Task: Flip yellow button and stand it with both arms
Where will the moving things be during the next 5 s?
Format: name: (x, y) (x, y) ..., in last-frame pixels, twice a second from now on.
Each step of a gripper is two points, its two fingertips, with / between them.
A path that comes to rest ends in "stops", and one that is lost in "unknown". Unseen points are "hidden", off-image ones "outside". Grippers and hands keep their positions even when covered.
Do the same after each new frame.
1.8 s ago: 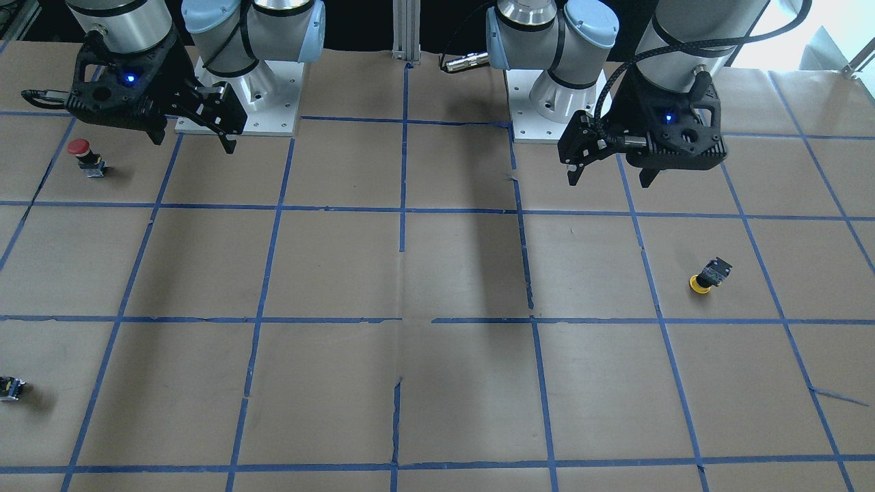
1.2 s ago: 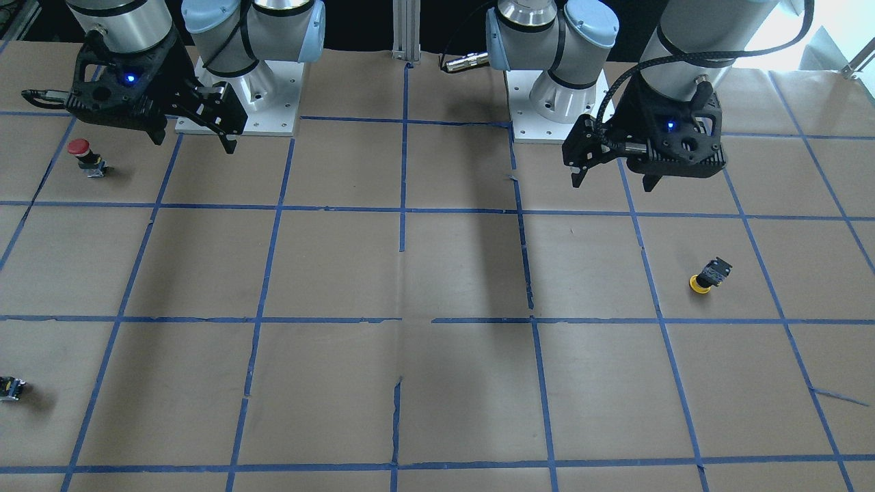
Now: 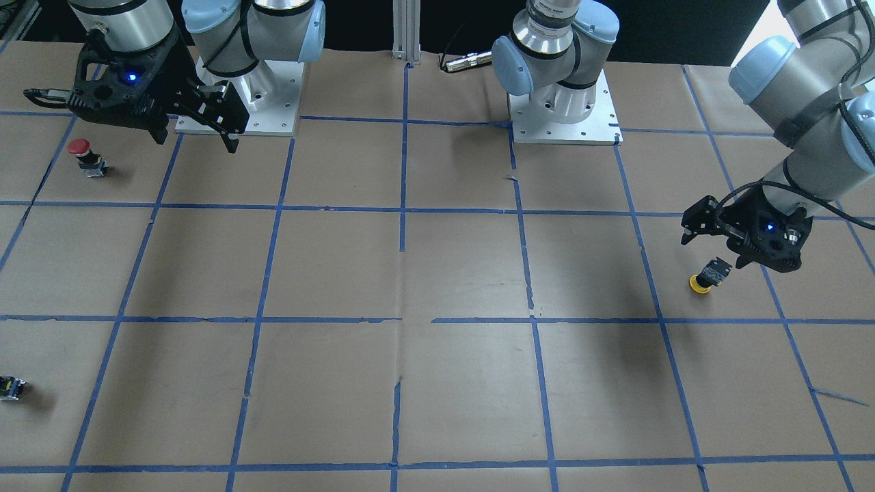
yellow push button: (710, 276) (710, 276) (710, 276) (710, 276) (709, 276) (702, 275) (681, 272) (627, 255) (553, 231) (504, 199) (455, 168)
robot's left gripper: (732, 261)/(682, 240) (738, 268)/(692, 246) (741, 277)/(696, 254) (739, 284)/(695, 260) (734, 285)/(693, 261) (720, 280)/(701, 269) (704, 278)/(685, 266) (642, 260)/(624, 247) (569, 236)/(552, 220) (504, 205)/(491, 186) (451, 168)/(444, 145)
robot's right gripper: (231, 148)/(167, 140) (231, 148)/(166, 140) (231, 149)/(167, 140) (231, 148)/(166, 140) (231, 149)/(166, 140) (233, 150)/(168, 142) (234, 152)/(169, 143) (227, 178)/(169, 164) (251, 196)/(212, 173) (286, 201)/(271, 168) (327, 206)/(321, 164)

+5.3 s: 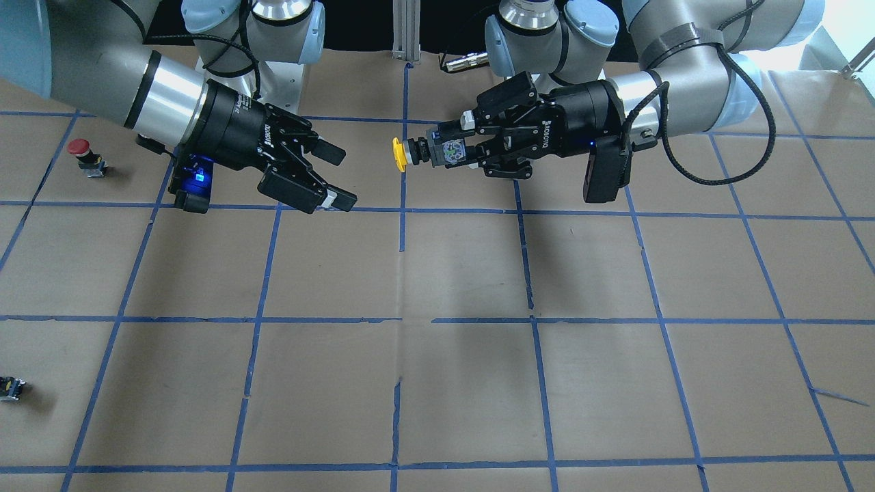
yellow push button: (429, 150) (427, 148) (427, 145) (426, 143) (424, 140) (421, 138) (418, 136) (380, 161) (329, 195) (286, 223) (196, 240)
robot's left gripper: (441, 157)/(437, 133) (438, 153)/(436, 130) (437, 151)/(435, 127) (437, 150)/(435, 126) (436, 146)/(435, 122) (436, 144)/(434, 119) (443, 152)/(441, 105) (460, 170)/(450, 126) (511, 213)/(484, 186) (576, 227)/(531, 213) (587, 219)/(528, 207)
robot's right gripper: (350, 202)/(341, 160) (366, 192)/(360, 149) (393, 187)/(385, 145) (401, 176)/(395, 133) (408, 175)/(402, 142) (410, 166)/(407, 147) (408, 165)/(405, 147) (371, 189)/(371, 171) (311, 229)/(311, 213) (265, 252)/(258, 241) (201, 258)/(185, 254)

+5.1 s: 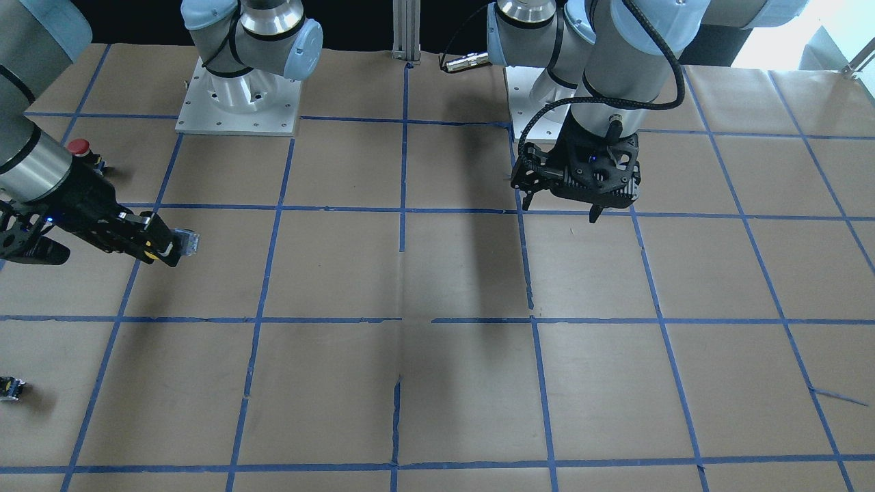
yellow push button: (171, 245) (126, 248) (80, 252) (45, 254) (43, 252) (45, 251) (54, 248) (51, 247) (55, 253) (60, 253) (65, 253)
robot's left gripper: (588, 218)/(527, 207) (623, 213)/(557, 205) (642, 207)/(576, 205) (639, 205)/(574, 203) (638, 205)/(572, 205) (638, 208)/(573, 208) (638, 209)/(573, 209) (636, 210)/(572, 210) stops
robot's right gripper: (182, 258)/(164, 257) (130, 266)/(108, 272) (93, 257)/(71, 269) (64, 252)/(42, 266) (59, 246)/(40, 261) (67, 244)/(49, 260) (75, 240)/(58, 255) (69, 240)/(51, 255) (73, 246)/(55, 262) (72, 244)/(51, 263) (69, 233)/(28, 266)

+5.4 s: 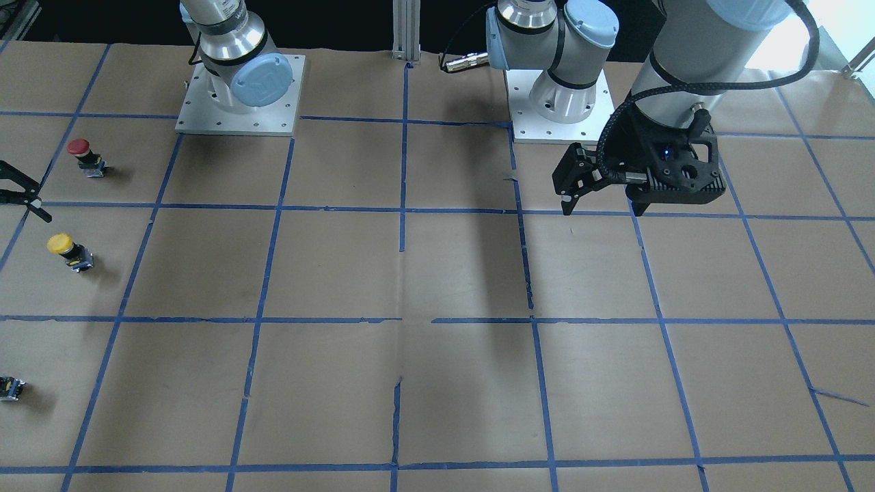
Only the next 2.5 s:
robot's right gripper: (51, 222)/(3, 256) (69, 197)/(11, 217) (144, 190)/(85, 189) (195, 162)/(136, 150) (218, 155)/(154, 144) (226, 161)/(160, 151)

